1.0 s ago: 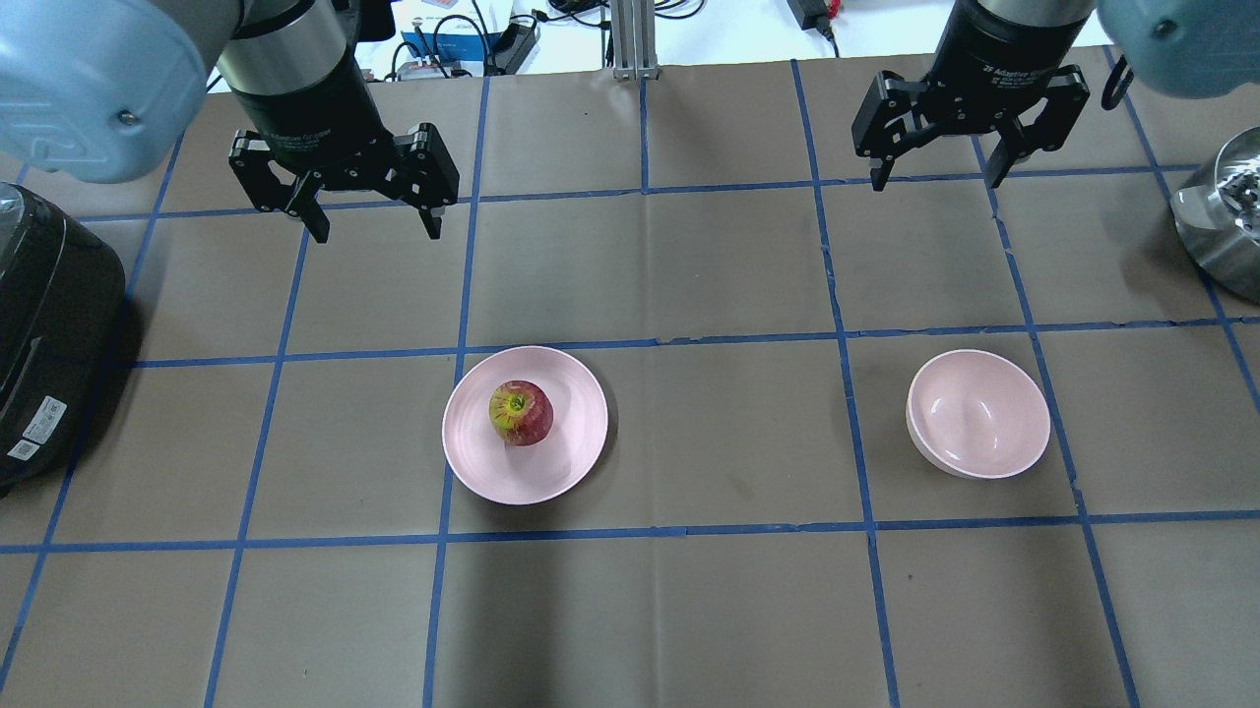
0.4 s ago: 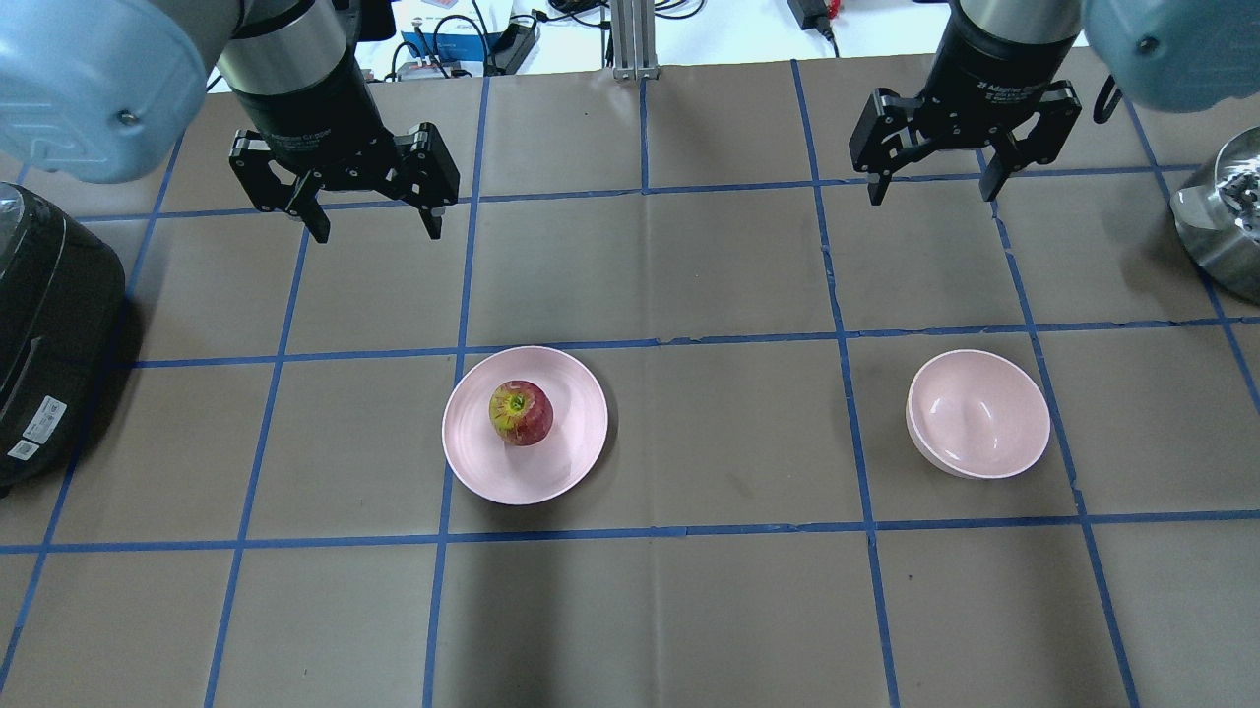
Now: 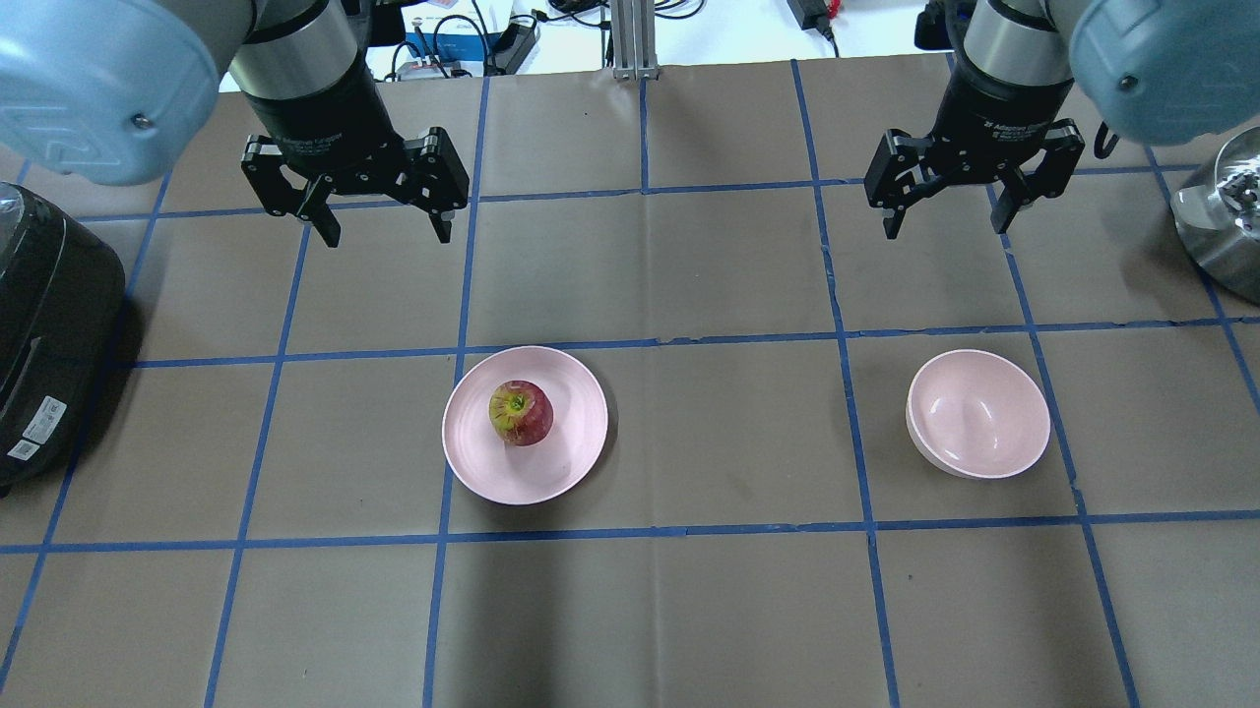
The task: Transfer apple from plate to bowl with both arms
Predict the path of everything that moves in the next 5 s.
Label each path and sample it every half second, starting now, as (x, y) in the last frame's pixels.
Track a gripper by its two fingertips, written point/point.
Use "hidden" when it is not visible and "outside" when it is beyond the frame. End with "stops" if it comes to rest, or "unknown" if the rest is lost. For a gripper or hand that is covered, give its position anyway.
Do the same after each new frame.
red-yellow apple: (520, 413) (520, 413) (520, 413) (521, 413) (525, 414) (521, 383) (515, 343) (527, 328) (622, 328) (709, 366) (741, 387)
pink bowl: (976, 413) (976, 413) (976, 412) (968, 394) (928, 361) (848, 362) (761, 374) (745, 389) stops
robot's left gripper: (344, 242)/(445, 238) (391, 297)/(481, 290) (451, 369)/(528, 366) (490, 395)/(564, 397) (495, 408)/(565, 412) (502, 397)/(557, 401) (488, 344)/(549, 347) (497, 328)/(560, 323) (585, 334)/(645, 318) (686, 369)/(742, 350) (712, 396)/(768, 378)
robot's right gripper: (896, 232)/(994, 228) (965, 298)/(1057, 295) (994, 369)/(1071, 366) (1003, 411)/(1032, 411) (985, 375)/(989, 376) (881, 358)/(884, 359) (809, 385)/(813, 385) (789, 390)/(815, 395) (805, 319)/(880, 328) (915, 187)/(1011, 196) (952, 166)/(1053, 175)

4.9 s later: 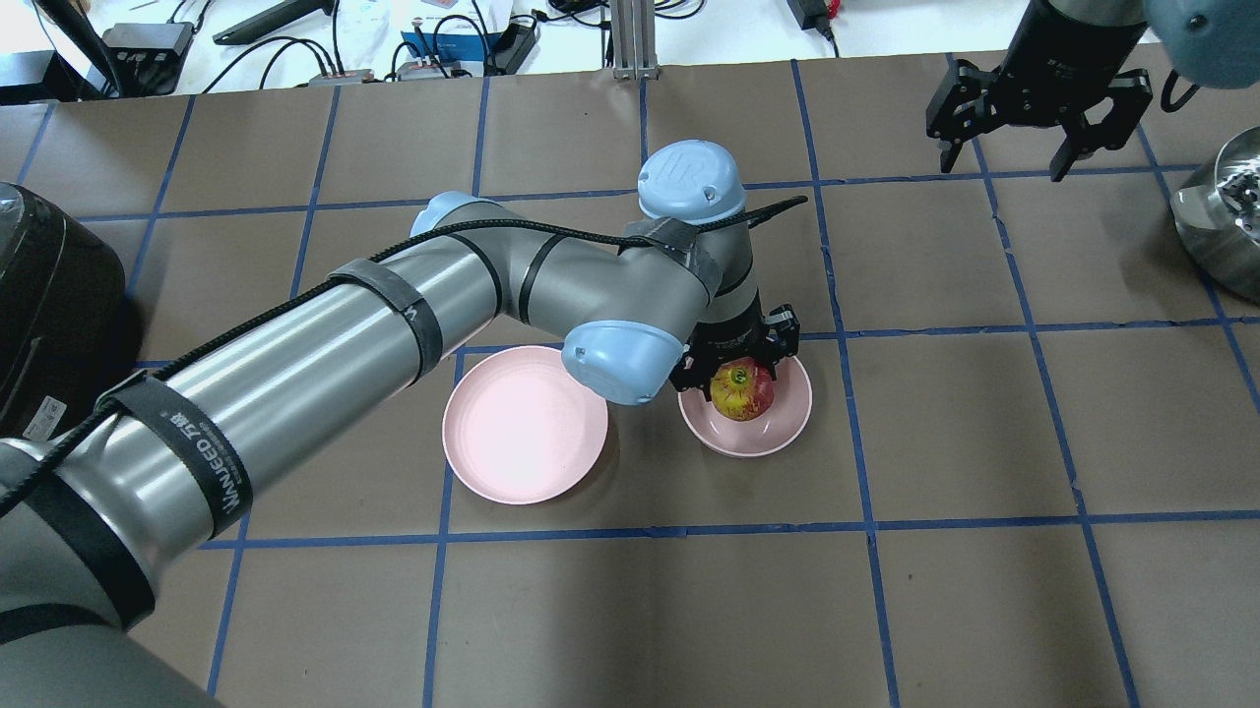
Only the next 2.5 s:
robot's left gripper: (710, 393)/(767, 375) (703, 386)/(778, 365) (586, 369)/(675, 352) (426, 300)/(524, 294) (395, 239)/(494, 237) (400, 230)/(499, 228)
robot's right gripper: (949, 165)/(1050, 175) (959, 173)/(1059, 183) (941, 169)/(1043, 179) (881, 177)/(982, 180) (870, 185)/(970, 186) (870, 187)/(970, 187)

